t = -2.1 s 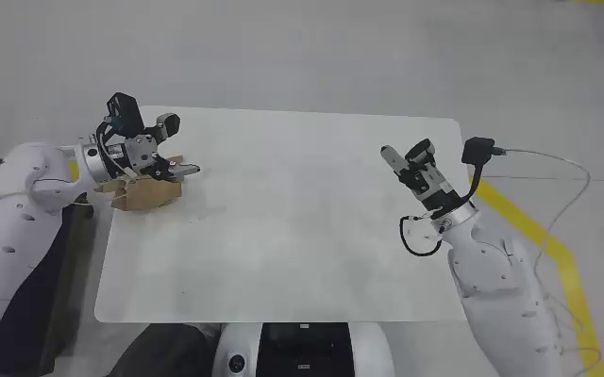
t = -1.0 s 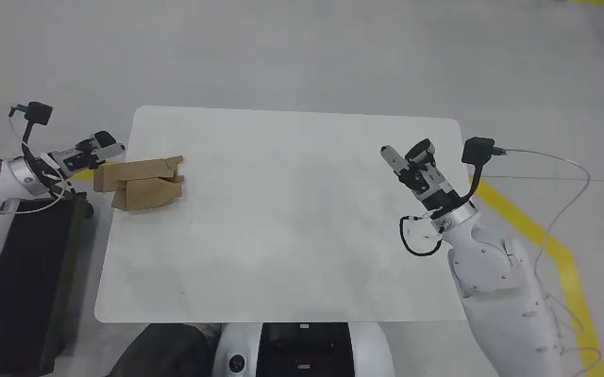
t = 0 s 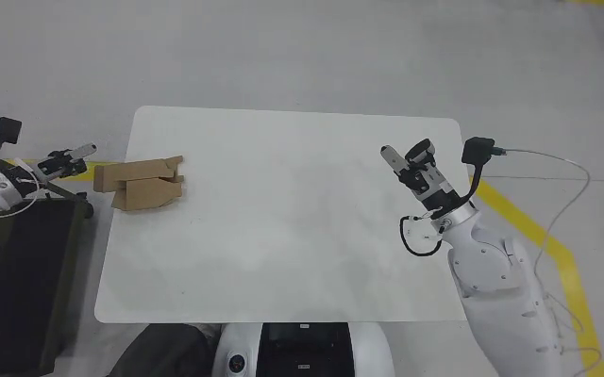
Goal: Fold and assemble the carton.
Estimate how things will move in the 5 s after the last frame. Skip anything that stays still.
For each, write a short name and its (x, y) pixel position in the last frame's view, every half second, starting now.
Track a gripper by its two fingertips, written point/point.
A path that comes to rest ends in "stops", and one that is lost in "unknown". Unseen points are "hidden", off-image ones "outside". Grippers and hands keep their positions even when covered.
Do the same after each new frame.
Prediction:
brown cardboard carton: (143, 183) (143, 183) (145, 183) (146, 180) (146, 164) (166, 157) (209, 171) (235, 187) (240, 187) stops
robot's left gripper: (81, 159)/(94, 146) (74, 177)/(94, 155) (94, 181)/(107, 160) (103, 176)/(107, 169) (95, 155)/(95, 155) (109, 125)/(109, 125) (174, 128)/(174, 128) (205, 144)/(205, 144) stops
robot's right gripper: (382, 151)/(411, 143) (382, 151)/(411, 143) (382, 151)/(411, 143) (382, 151)/(411, 143) (382, 151)/(411, 143) (382, 151)/(411, 143) (382, 151)/(411, 143) (382, 151)/(411, 143) (382, 151)/(411, 143) (363, 165)/(390, 158) (315, 224)/(325, 215)

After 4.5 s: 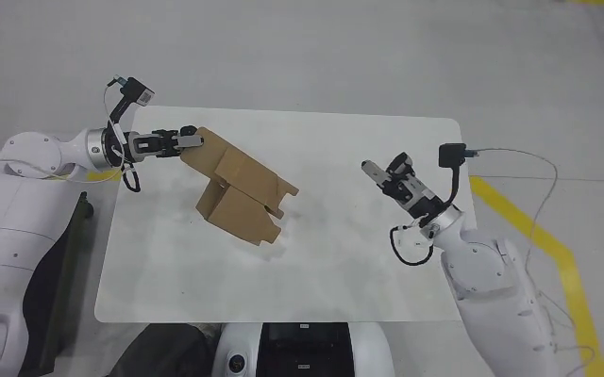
brown cardboard carton: (240, 187) (240, 187) (240, 187) (240, 187) (240, 187) (239, 187) (239, 187) (240, 187) (241, 188) (249, 200) (253, 221)
robot's left gripper: (205, 140)/(205, 140) (205, 140)/(205, 140) (205, 140)/(205, 140) (205, 140)/(205, 140) (205, 140)/(205, 140) (205, 140)/(205, 140) (205, 140)/(205, 140) (205, 140)/(205, 140) (205, 140)/(205, 140) (202, 141)/(197, 140) (199, 141)/(191, 140)
robot's right gripper: (363, 165)/(390, 158) (315, 224)/(325, 215) (288, 240)/(295, 225) (277, 251)/(279, 236) (273, 250)/(268, 231) (288, 258)/(267, 238) (274, 243)/(257, 234) (255, 231)/(253, 229) (258, 223)/(258, 223) (262, 225)/(262, 225) (265, 244)/(265, 244)

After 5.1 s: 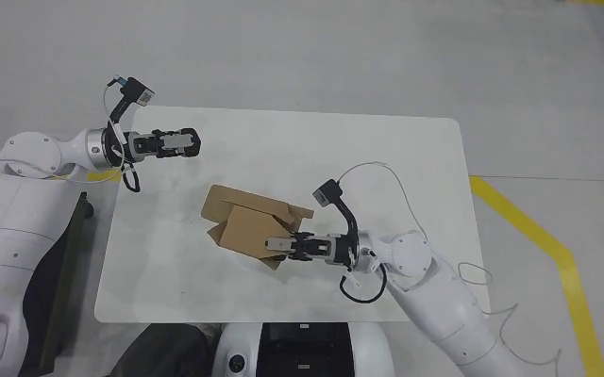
brown cardboard carton: (253, 223) (252, 220) (254, 213) (255, 206) (259, 201) (260, 206) (249, 202) (244, 197) (243, 193) (239, 188) (237, 185)
robot's left gripper: (199, 141)/(191, 140) (200, 141)/(192, 140) (207, 176)/(185, 152) (226, 191)/(208, 164) (227, 197)/(209, 171) (230, 206)/(212, 177) (234, 204)/(214, 171) (237, 196)/(220, 172) (236, 193)/(230, 184) (233, 189)/(233, 189) (232, 184)/(232, 184)
robot's right gripper: (266, 243)/(266, 243) (266, 241)/(266, 241) (273, 229)/(273, 229) (265, 223)/(265, 223) (267, 212)/(267, 212) (263, 216)/(263, 216) (259, 216)/(259, 216) (258, 211)/(258, 211) (259, 208)/(258, 208) (260, 203)/(259, 204) (283, 199)/(260, 210)

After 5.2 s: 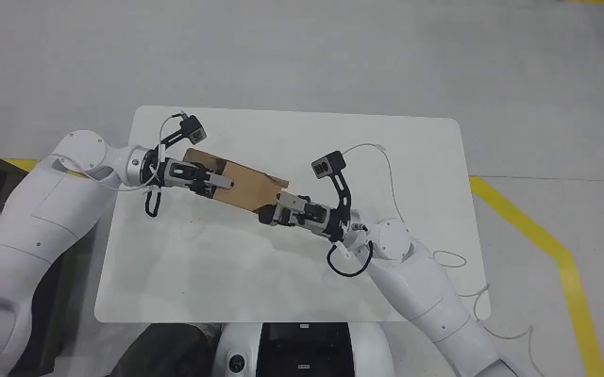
brown cardboard carton: (236, 184) (236, 184) (234, 180) (235, 184) (239, 195) (240, 202) (238, 196) (236, 184) (233, 176) (231, 171) (237, 171)
robot's left gripper: (234, 185)/(234, 185) (237, 187)/(237, 187) (232, 182)/(232, 182) (230, 186)/(230, 186) (234, 198)/(234, 198) (236, 207)/(236, 207) (227, 192)/(227, 191) (227, 184)/(227, 184) (229, 178)/(229, 177) (218, 167)/(218, 166) (226, 173)/(226, 173)
robot's right gripper: (282, 197)/(258, 206) (264, 194)/(243, 202) (291, 190)/(263, 195) (294, 187)/(265, 196) (304, 171)/(275, 181) (296, 171)/(267, 184) (316, 167)/(281, 179) (294, 193)/(259, 205) (270, 207)/(239, 218) (295, 202)/(268, 208) (305, 190)/(295, 203)

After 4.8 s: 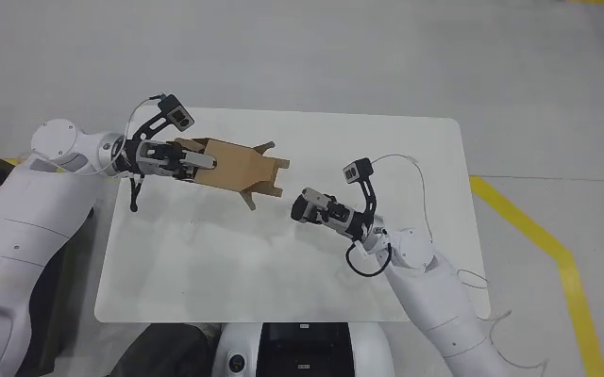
brown cardboard carton: (231, 166) (246, 179) (257, 188) (258, 190) (257, 191) (254, 188) (248, 178) (243, 168) (246, 177) (247, 183) (246, 186)
robot's left gripper: (219, 165)/(218, 165) (234, 179)/(233, 179) (247, 184)/(246, 184) (251, 188)/(251, 188) (253, 190)/(253, 190) (255, 193)/(255, 193) (251, 190)/(251, 189) (239, 165)/(239, 164) (242, 172)/(242, 172) (248, 189)/(248, 188) (244, 183)/(244, 183)
robot's right gripper: (307, 192)/(291, 203) (306, 195)/(301, 207) (299, 205)/(293, 213) (292, 209)/(286, 216) (284, 210)/(279, 216) (270, 210)/(269, 217) (272, 209)/(270, 213) (286, 225)/(268, 221) (295, 225)/(262, 217) (296, 219)/(263, 212) (311, 215)/(273, 207)

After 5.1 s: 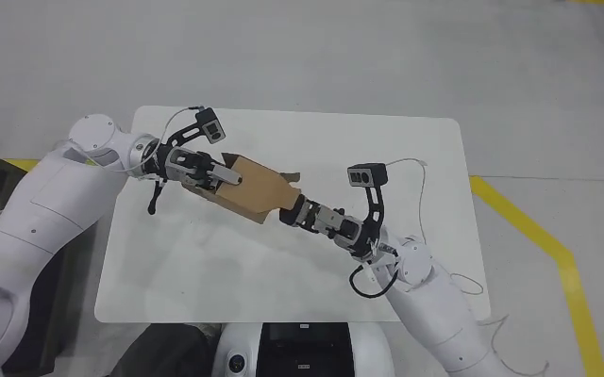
robot's right gripper: (321, 212)/(281, 203) (354, 180)/(311, 175) (336, 189)/(293, 188) (327, 199)/(280, 202) (314, 205)/(271, 202) (304, 215)/(263, 202) (312, 215)/(269, 201) (349, 219)/(293, 195) (318, 211)/(275, 197) (308, 205)/(276, 199) (295, 204)/(269, 201)

